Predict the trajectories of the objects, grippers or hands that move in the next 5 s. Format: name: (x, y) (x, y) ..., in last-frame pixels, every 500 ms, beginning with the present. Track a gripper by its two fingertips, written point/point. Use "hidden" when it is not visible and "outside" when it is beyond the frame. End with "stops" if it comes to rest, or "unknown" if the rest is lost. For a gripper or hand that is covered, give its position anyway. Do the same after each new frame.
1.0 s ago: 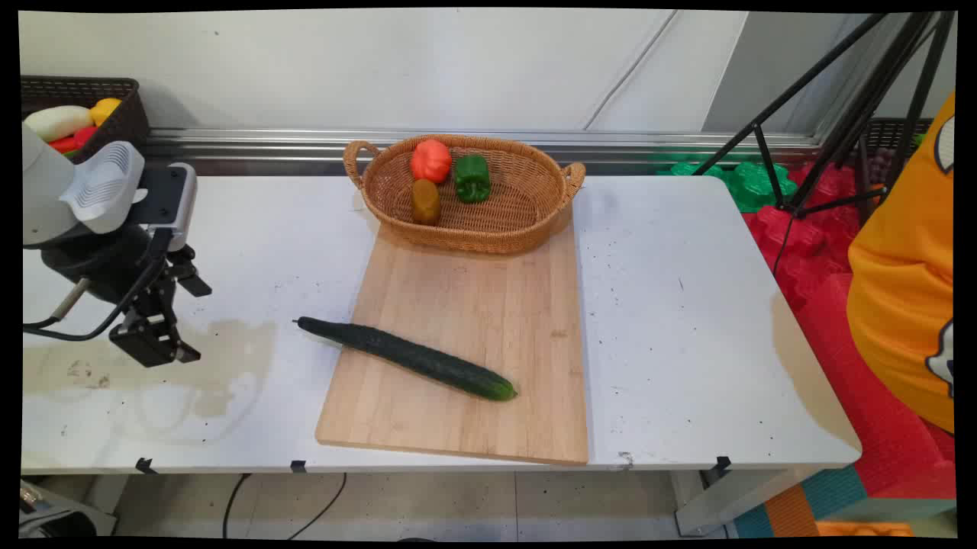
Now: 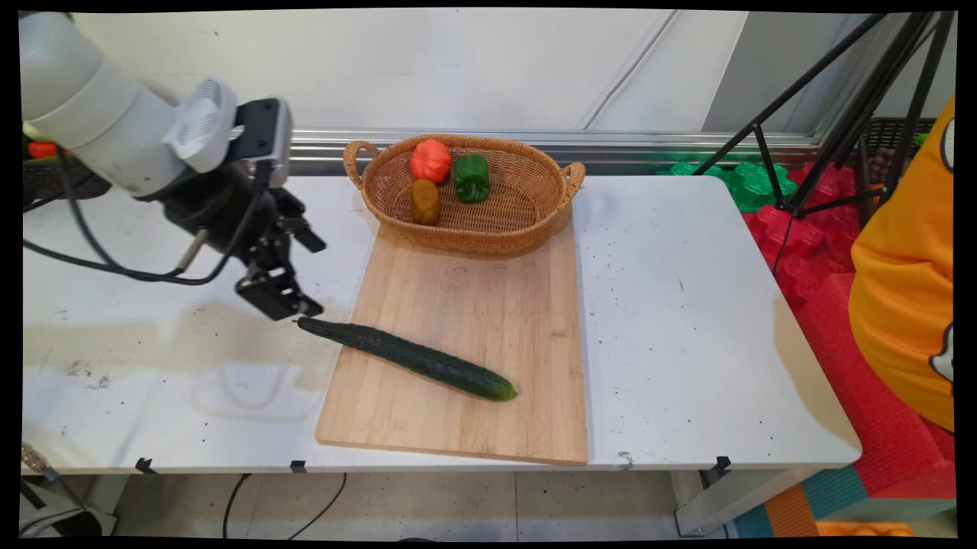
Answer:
long green cucumber: (409, 355) (409, 355) (409, 355) (409, 355) (409, 355) (413, 340) (423, 285) (434, 219) (443, 151) (448, 112) (442, 126)
black robot gripper: (321, 311)/(324, 247) (369, 327)/(376, 261) (380, 352)/(408, 294) (402, 377)/(423, 319) (411, 375)/(432, 343) (417, 357)/(431, 328) (426, 301)/(437, 271) (436, 235)/(445, 203) (446, 165)/(455, 136) (448, 126)/(456, 100) (442, 140)/(451, 115)

